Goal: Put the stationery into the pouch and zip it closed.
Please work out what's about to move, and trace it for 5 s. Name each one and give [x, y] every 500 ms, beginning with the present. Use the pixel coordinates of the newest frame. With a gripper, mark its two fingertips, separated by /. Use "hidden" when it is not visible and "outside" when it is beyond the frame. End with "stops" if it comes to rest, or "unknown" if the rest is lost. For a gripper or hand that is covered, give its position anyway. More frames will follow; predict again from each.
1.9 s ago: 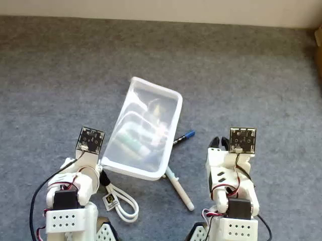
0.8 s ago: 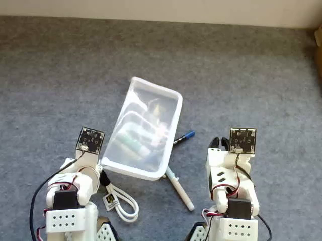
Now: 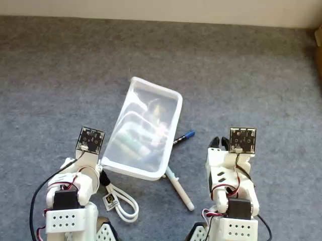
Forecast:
left gripper: [89, 152]/[94, 153] [89, 152]/[94, 153] [87, 149]/[92, 150] [76, 146]/[81, 146] [56, 150]/[62, 149] [52, 152]/[64, 147] [52, 153]/[69, 145] [51, 154]/[71, 144] stops
right gripper: [217, 137]/[223, 137] [217, 137]/[223, 137] [217, 137]/[223, 137] [216, 143]/[222, 143] [201, 145]/[208, 143] [166, 164]/[175, 155] [143, 184]/[153, 170] [131, 201]/[140, 185] [128, 205]/[136, 194] [134, 201]/[138, 196] [151, 195]/[155, 190]

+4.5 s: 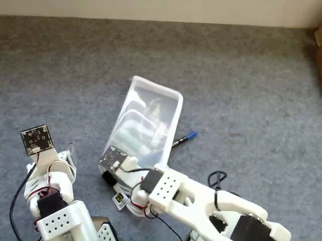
translucent zipper pouch: [144, 128] [146, 127] [148, 127] [149, 126] [150, 126] [150, 125] [152, 123] [150, 127] [150, 126] [150, 123] [147, 119]
right gripper: [134, 201]/[138, 196] [151, 195]/[155, 190] [168, 188]/[172, 184] [185, 182]/[189, 177] [169, 183]/[173, 178] [155, 183]/[159, 178] [150, 184]/[153, 179] [150, 191]/[153, 186] [152, 190]/[155, 185] [150, 184]/[153, 179] [146, 182]/[150, 177]

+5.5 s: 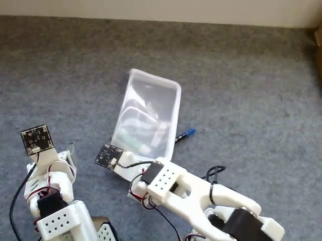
translucent zipper pouch: [147, 119] [147, 119] [149, 119] [153, 118] [154, 116] [154, 115] [147, 114] [141, 114] [138, 113] stops
left gripper: [51, 154]/[72, 144] [51, 154]/[72, 144] [56, 151]/[86, 142] [81, 147]/[117, 153] [91, 146]/[124, 157] [94, 142]/[123, 151] [97, 143]/[115, 148] [99, 143]/[107, 145] [98, 143]/[104, 144] stops
right gripper: [149, 186]/[153, 181] [152, 182]/[155, 177] [148, 177]/[151, 172] [156, 172]/[160, 167] [157, 171]/[161, 166] [158, 171]/[162, 167] [161, 170]/[165, 165] [163, 168]/[167, 163] [175, 164]/[179, 160] [182, 161]/[187, 157] [190, 158]/[196, 155]

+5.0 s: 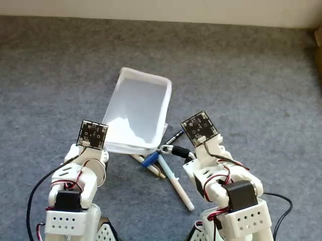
translucent zipper pouch: [137, 112] [144, 109] [144, 112] [139, 117] [129, 123] [126, 125] [125, 127] [124, 128] [122, 128] [120, 127] [120, 127]
left gripper: [98, 143]/[103, 144] [89, 141]/[117, 142] [92, 137]/[120, 142] [95, 134]/[106, 136] [90, 133]/[97, 135] [87, 134]/[93, 135] [85, 132]/[91, 133] [83, 130]/[89, 131] [82, 129]/[88, 130] stops
right gripper: [190, 158]/[196, 155] [186, 159]/[192, 155] [180, 158]/[187, 154] [180, 159]/[190, 154] [183, 156]/[202, 147] [189, 146]/[207, 137] [189, 140]/[207, 134] [187, 135]/[205, 132] [183, 133]/[198, 133] [179, 130]/[191, 133] [179, 127]/[188, 131]

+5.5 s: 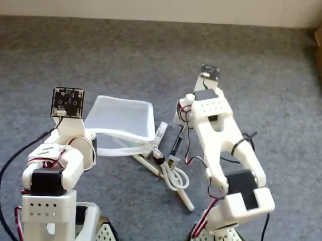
translucent zipper pouch: [120, 127] [120, 125] [121, 118] [121, 110] [121, 107] [124, 104] [126, 99] [127, 94] stops
blue-capped black marker: [180, 139] [182, 132] [184, 123] [182, 103] [179, 83] [163, 75] [147, 69] [133, 66] [125, 71] [125, 86] [129, 100]
left gripper: [80, 128]/[86, 129] [80, 124]/[86, 125] [82, 112]/[88, 113] [83, 106]/[89, 106] [84, 104]/[89, 104] [86, 100]/[92, 101] [88, 95]/[93, 96] [88, 91]/[93, 92] stops
right gripper: [181, 124]/[187, 126] [185, 112]/[191, 114] [189, 100]/[195, 101] [187, 78]/[195, 79] [183, 56]/[193, 58] [163, 49]/[176, 46] [145, 44]/[159, 39] [127, 43]/[142, 38] [116, 51]/[128, 45] [118, 71]/[128, 65] [123, 90]/[133, 84]

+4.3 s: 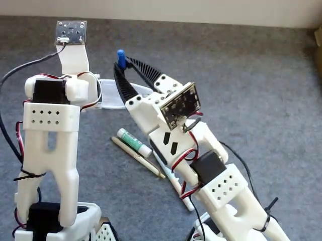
translucent zipper pouch: [127, 94] [127, 94] [127, 95] [125, 94] [118, 95] [110, 97] [102, 98] [102, 98] [102, 98] [101, 98] [99, 98]
blue-capped black marker: [124, 80] [127, 95] hidden [128, 102] [124, 102] [116, 102] [108, 102] stops
left gripper: [88, 91]/[93, 92] [88, 91]/[93, 92] [88, 92]/[94, 92] [87, 92]/[92, 92] [80, 94]/[86, 93] [72, 97]/[77, 97] [64, 101]/[69, 100] [64, 101]/[69, 100] [64, 101]/[69, 100] [63, 102]/[69, 100] [61, 102]/[66, 100]
right gripper: [116, 63]/[126, 58] [121, 82]/[131, 77] [125, 96]/[136, 88] [134, 100]/[146, 89] [146, 98]/[159, 89] [158, 94]/[172, 88] [163, 103]/[180, 101] [159, 111]/[174, 111] [152, 118]/[168, 121] [154, 124]/[170, 127] [157, 134]/[170, 137]

